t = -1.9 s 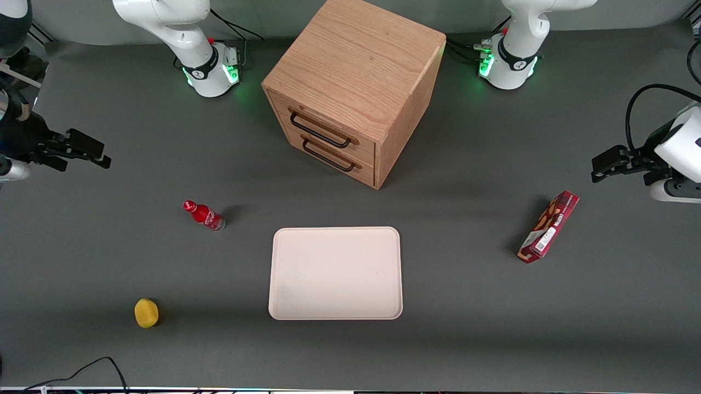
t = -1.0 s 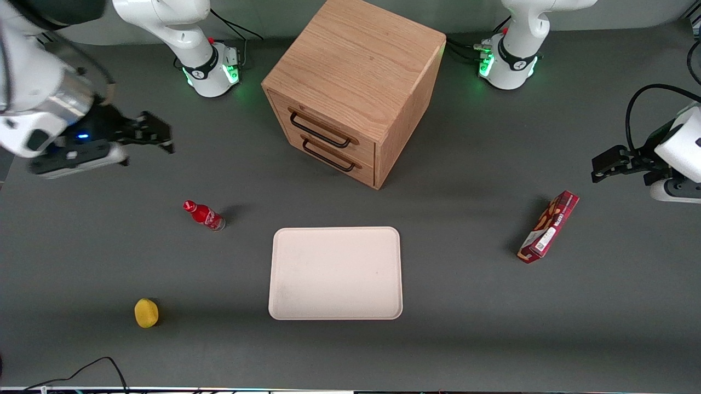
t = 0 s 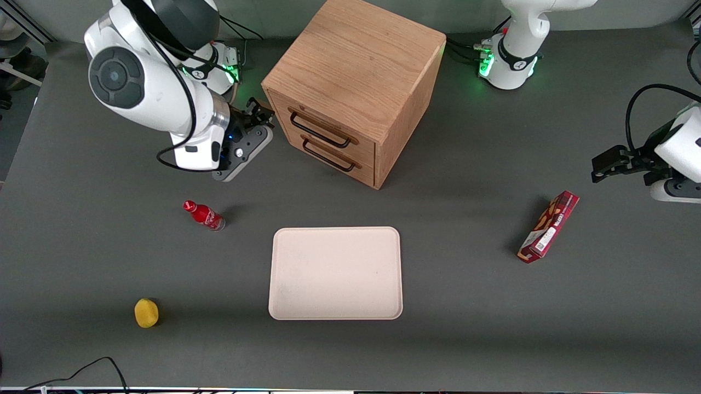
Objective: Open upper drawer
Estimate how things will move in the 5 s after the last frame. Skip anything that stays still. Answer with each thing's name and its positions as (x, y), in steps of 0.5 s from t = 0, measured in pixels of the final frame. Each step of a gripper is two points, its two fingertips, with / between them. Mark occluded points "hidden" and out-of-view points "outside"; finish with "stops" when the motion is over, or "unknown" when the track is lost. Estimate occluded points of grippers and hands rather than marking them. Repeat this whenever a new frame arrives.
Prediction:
gripper: (242, 153)/(271, 126) (267, 160)/(290, 130) (287, 158)/(308, 128) (300, 160)/(319, 129) (301, 164)/(320, 134) (304, 162)/(322, 132) (304, 161)/(321, 131) (306, 163)/(323, 134) stops

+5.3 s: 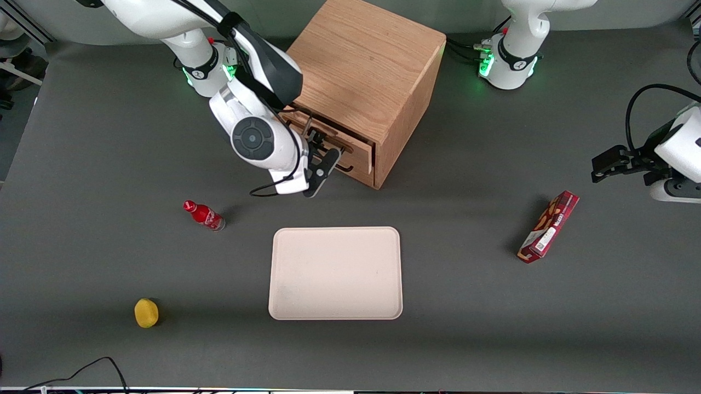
wooden upper drawer with black handle: (343, 94) (336, 104) (333, 109) (329, 116) (324, 123) (320, 129) (315, 137) (310, 145) (305, 152) (301, 158) (299, 162)
gripper: (302, 173)/(320, 145) (295, 181)/(314, 154) (290, 187)/(310, 159) (284, 194)/(304, 166) (278, 201)/(298, 173) (278, 212)/(298, 185) (273, 222)/(294, 194) (266, 230)/(287, 203) (258, 236)/(279, 208) (250, 244)/(271, 216) (244, 246)/(266, 218)

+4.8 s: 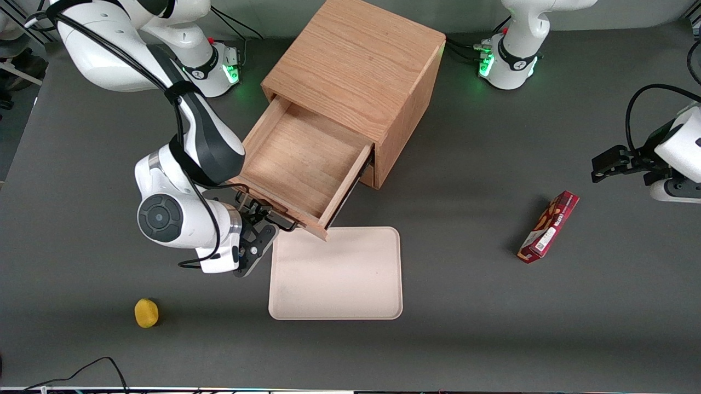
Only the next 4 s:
gripper: (248, 246)/(269, 217) (241, 246)/(263, 217) (230, 236)/(252, 206) (175, 210)/(203, 179) (109, 168)/(147, 141) (69, 128)/(112, 108) (64, 133)/(107, 113) (78, 138)/(123, 125) (65, 140)/(109, 129)

